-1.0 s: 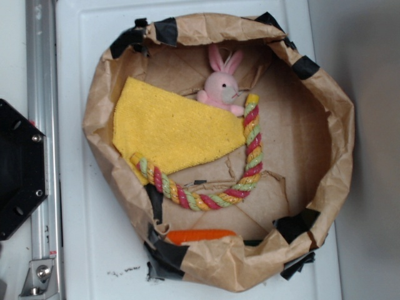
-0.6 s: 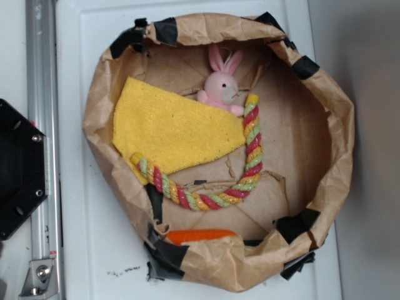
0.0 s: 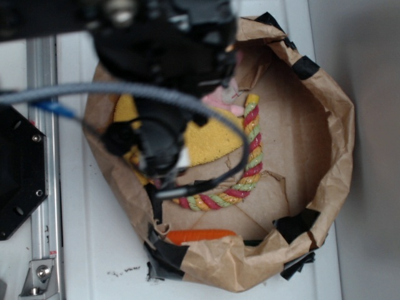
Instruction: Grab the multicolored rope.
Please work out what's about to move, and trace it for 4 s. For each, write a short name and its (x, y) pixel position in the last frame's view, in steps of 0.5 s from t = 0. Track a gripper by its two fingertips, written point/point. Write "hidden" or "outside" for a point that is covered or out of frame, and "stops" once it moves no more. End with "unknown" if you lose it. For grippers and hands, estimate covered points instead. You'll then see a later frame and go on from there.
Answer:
multicolored rope: (214, 172) (214, 172) (214, 172) (214, 172) (214, 172) (213, 172) (212, 172) (211, 164) (211, 151)
orange toy carrot: (209, 239) (209, 239) (209, 239) (209, 239) (209, 239) (210, 238) (212, 230) (211, 231) (209, 239)
gripper: (128, 72)/(175, 147) (174, 81)/(224, 147) (171, 82)/(227, 141) (226, 94)/(270, 130) (220, 147)/(259, 176) (231, 165)/(263, 194) (238, 166)/(256, 183) (244, 157)/(255, 170) (249, 141)/(258, 156)

